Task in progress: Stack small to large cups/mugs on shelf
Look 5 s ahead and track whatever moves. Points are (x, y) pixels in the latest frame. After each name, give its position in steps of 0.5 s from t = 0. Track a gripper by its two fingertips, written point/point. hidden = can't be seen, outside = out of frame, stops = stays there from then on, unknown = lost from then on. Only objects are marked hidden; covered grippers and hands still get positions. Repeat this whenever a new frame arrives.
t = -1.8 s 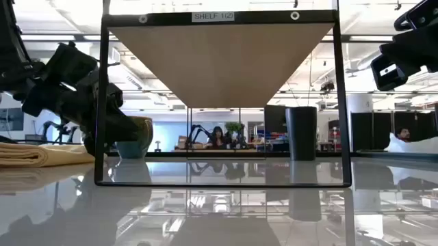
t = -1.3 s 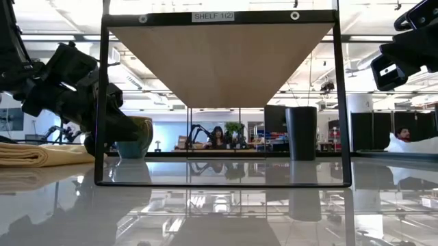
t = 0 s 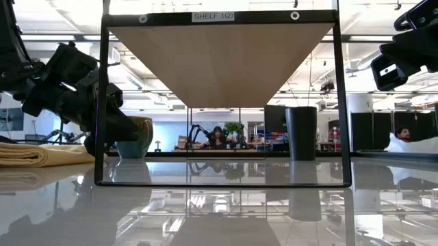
left gripper: (138, 139)/(139, 128) (138, 139)/(139, 128) (138, 139)/(139, 128) (146, 132)/(148, 121) (159, 119)/(161, 107) (145, 69)/(153, 61) (117, 51)/(128, 45) (97, 49)/(106, 48) (56, 51)/(60, 49) outside outside
right gripper: (380, 47)/(393, 37) (377, 19)/(391, 8) (375, 0)/(387, 0) (372, 0)/(382, 0) (369, 0)/(378, 0) (368, 0)/(376, 0) (360, 10)/(366, 4) (354, 15)/(360, 5) (355, 14)/(359, 4) (355, 14)/(359, 4) (352, 19)/(357, 9)

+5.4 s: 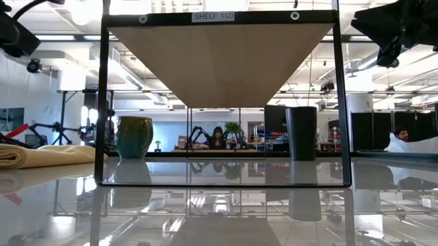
large gray-blue mug: hidden hidden hidden (107, 22) (146, 14) (193, 5) (214, 2) (219, 1) (220, 0) (219, 0) (215, 1)
right gripper: (350, 23)/(355, 14) (350, 23)/(355, 14) (350, 23)/(354, 14) (350, 24)/(353, 14) (351, 15)/(355, 5) (340, 4)/(345, 0) outside outside outside outside outside

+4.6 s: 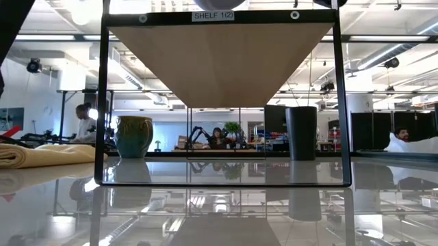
large gray-blue mug: (219, 0) (214, 1) (218, 2) (223, 3) (225, 4) (227, 5) (222, 5) (219, 5) (219, 5) (220, 5) (223, 5)
right gripper: outside outside outside outside (267, 2)/(271, 0) (267, 4)/(268, 0) (262, 8)/(261, 3) (261, 8)/(260, 3) (261, 11)/(264, 7) (266, 6)/(265, 1) outside

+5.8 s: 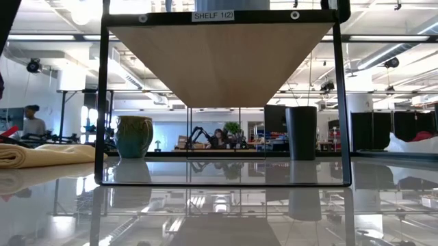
left gripper: outside (171, 42)/(181, 42) (131, 90)/(140, 90) (123, 111)/(131, 112) (121, 115)/(128, 116) (122, 124)/(127, 124) (124, 120)/(130, 120) (120, 115)/(127, 115) (115, 122)/(122, 121) (116, 127)/(122, 127) (120, 126)/(126, 126)
right gripper: outside (300, 16)/(303, 11) (322, 56)/(324, 40) (318, 59)/(314, 46) (312, 55)/(313, 53) stops

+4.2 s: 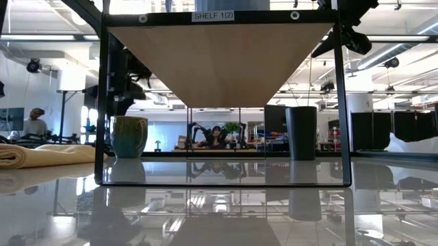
green glazed ceramic mug: (129, 137) (133, 137) (133, 131) (132, 122) (133, 109) hidden hidden (188, 16) hidden hidden hidden
left gripper: (114, 126)/(120, 126) (118, 127)/(124, 127) (121, 121)/(127, 121) (124, 110)/(129, 110) (127, 96)/(132, 96) (143, 60)/(147, 60) (161, 23)/(165, 23) outside outside outside outside
right gripper: (311, 56)/(313, 54) (311, 56)/(313, 54) (311, 56)/(313, 54) (311, 57)/(313, 54) (311, 57)/(313, 55) (311, 57)/(313, 55) (310, 57)/(311, 54) (298, 55)/(299, 50) (266, 45)/(265, 34) (252, 39)/(250, 26) (246, 37)/(244, 24)

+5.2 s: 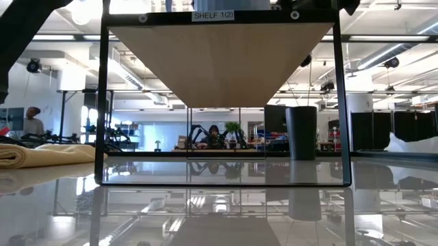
right gripper: (242, 36)/(241, 23) (236, 38)/(236, 28) (234, 40)/(234, 31) (234, 41)/(234, 31) (235, 41)/(235, 32) (237, 42)/(237, 32) (239, 42)/(239, 33) (239, 42)/(239, 33) (242, 42)/(242, 32) (245, 42)/(245, 31) (250, 41)/(250, 30)

